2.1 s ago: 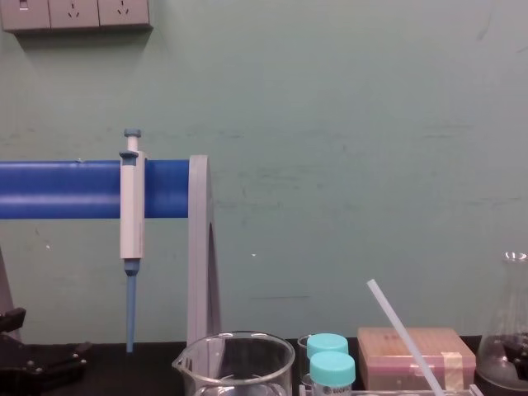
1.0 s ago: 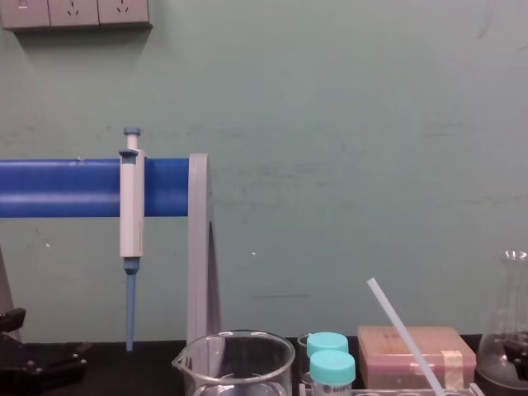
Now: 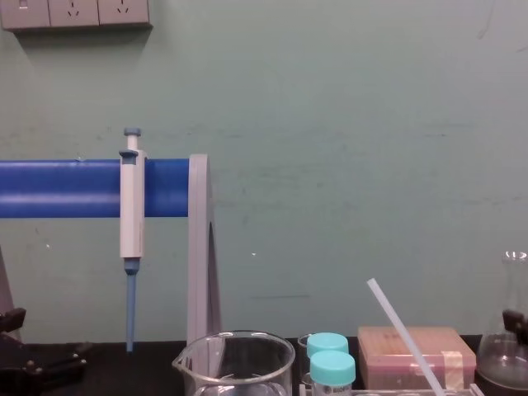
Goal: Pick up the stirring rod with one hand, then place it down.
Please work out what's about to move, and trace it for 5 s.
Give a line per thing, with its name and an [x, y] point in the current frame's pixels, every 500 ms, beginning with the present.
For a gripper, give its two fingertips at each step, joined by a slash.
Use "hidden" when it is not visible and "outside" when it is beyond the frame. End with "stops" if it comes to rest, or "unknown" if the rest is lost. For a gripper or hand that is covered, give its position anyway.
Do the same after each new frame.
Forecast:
white translucent stirring rod: [435, 384] [435, 384] [435, 384] [435, 384] [435, 384] [435, 384] [436, 382] [438, 377] [443, 347] [460, 314] [478, 216]
right black gripper: [521, 333]/[507, 319] [477, 295]/[519, 279] [422, 341]/[454, 309] [378, 361]/[411, 324] [371, 362]/[402, 326] [377, 354]/[397, 331] [386, 344]/[398, 332] [397, 333]/[404, 327] [409, 299]/[415, 293] [429, 260]/[435, 255] [454, 160]/[461, 156]

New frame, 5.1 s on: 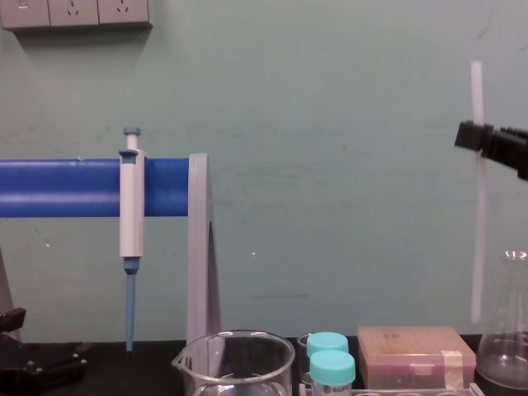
white translucent stirring rod: [481, 192] [480, 180] [477, 186] [474, 191] [474, 195] [474, 196] [477, 195] [478, 196] [475, 216] [470, 265] [468, 288]
right black gripper: [460, 135]/[466, 132] [458, 124]/[465, 121] [455, 129]/[462, 127] [453, 134]/[459, 132] [451, 138]/[458, 135] [452, 139]/[458, 137] [454, 137]/[460, 134] [454, 137]/[460, 135] [450, 159]/[457, 156] [443, 207]/[450, 203] [442, 230]/[449, 225]

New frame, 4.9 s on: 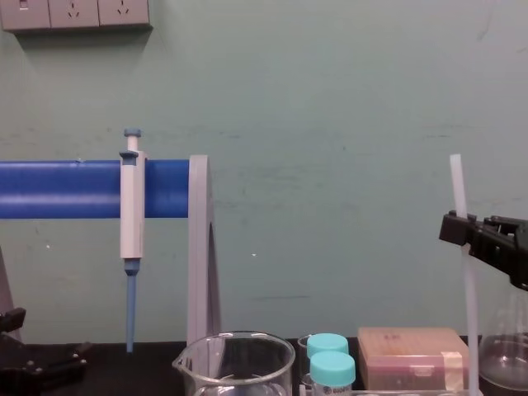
white translucent stirring rod: [469, 285] [460, 306] [456, 345] [455, 372] [448, 377] [440, 383] stops
right black gripper: [444, 228]/[450, 223] [434, 249]/[441, 243] [430, 288]/[436, 282] [427, 315]/[435, 310] [424, 321]/[435, 313] [421, 327]/[435, 315] [411, 334]/[440, 312] [443, 344]/[461, 324] [485, 356]/[485, 341] [510, 363]/[500, 351] [509, 363]/[499, 351]

